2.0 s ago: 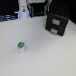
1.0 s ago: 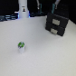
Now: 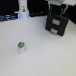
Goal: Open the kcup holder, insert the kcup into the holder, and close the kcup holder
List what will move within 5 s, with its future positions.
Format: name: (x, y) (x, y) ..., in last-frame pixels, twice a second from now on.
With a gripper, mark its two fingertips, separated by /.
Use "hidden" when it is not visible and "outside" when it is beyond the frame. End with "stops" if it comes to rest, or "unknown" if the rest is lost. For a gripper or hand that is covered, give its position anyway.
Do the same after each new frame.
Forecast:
black k-cup holder drawer with grey handle: (57, 20) (57, 20) (57, 20) (57, 20) (57, 20) (57, 21) (57, 22) (56, 24) (56, 26) (55, 28) (55, 28)
robot gripper with teal finger pads: (50, 14)/(61, 16) (52, 18)/(62, 21) (52, 21)/(61, 25) (52, 23)/(60, 26) (52, 23)/(60, 26) (52, 24)/(59, 26) (51, 27)/(59, 30) (50, 30)/(58, 33) (48, 34)/(57, 38) (47, 37)/(57, 41) (46, 36)/(57, 43)

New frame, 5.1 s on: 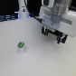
white k-cup with green lid: (21, 47) (21, 47) (21, 47) (21, 47) (21, 47) (21, 47) (21, 47) (21, 47) (22, 46) (25, 40) (29, 33)
robot gripper with teal finger pads: (46, 35)/(58, 43) (44, 32)/(54, 43) (42, 31)/(49, 44) (38, 32)/(43, 45) (34, 34)/(36, 47) (28, 36)/(30, 49) (24, 39)/(23, 51) (22, 41)/(21, 53) (23, 42)/(22, 51) (25, 36)/(25, 44) (29, 30)/(29, 36)

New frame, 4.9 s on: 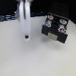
white k-cup with green lid: (27, 35) (35, 25) (44, 19) (51, 16) (55, 16) (56, 16) (56, 18) (56, 20) (56, 22) (56, 24) (56, 24)
robot gripper with teal finger pads: (27, 31)/(27, 38) (35, 22)/(37, 27) (43, 15)/(47, 19) (49, 12)/(55, 16) (53, 12)/(58, 15) (54, 13)/(60, 15) (53, 14)/(59, 17) (53, 16)/(59, 19) (54, 20)/(60, 23) (53, 20)/(61, 24) (51, 18)/(63, 22)

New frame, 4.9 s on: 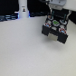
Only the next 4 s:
black k-cup holder drawer with grey handle: (55, 28) (55, 28) (55, 28) (55, 28) (55, 28) (55, 27) (56, 25) (57, 22) (57, 20)
robot gripper with teal finger pads: (52, 18)/(64, 22) (48, 19)/(61, 22) (44, 22)/(58, 26) (43, 30)/(57, 34) (45, 38)/(58, 39) (49, 40)/(60, 39) (53, 37)/(62, 35) (54, 31)/(62, 30) (55, 26)/(61, 24)

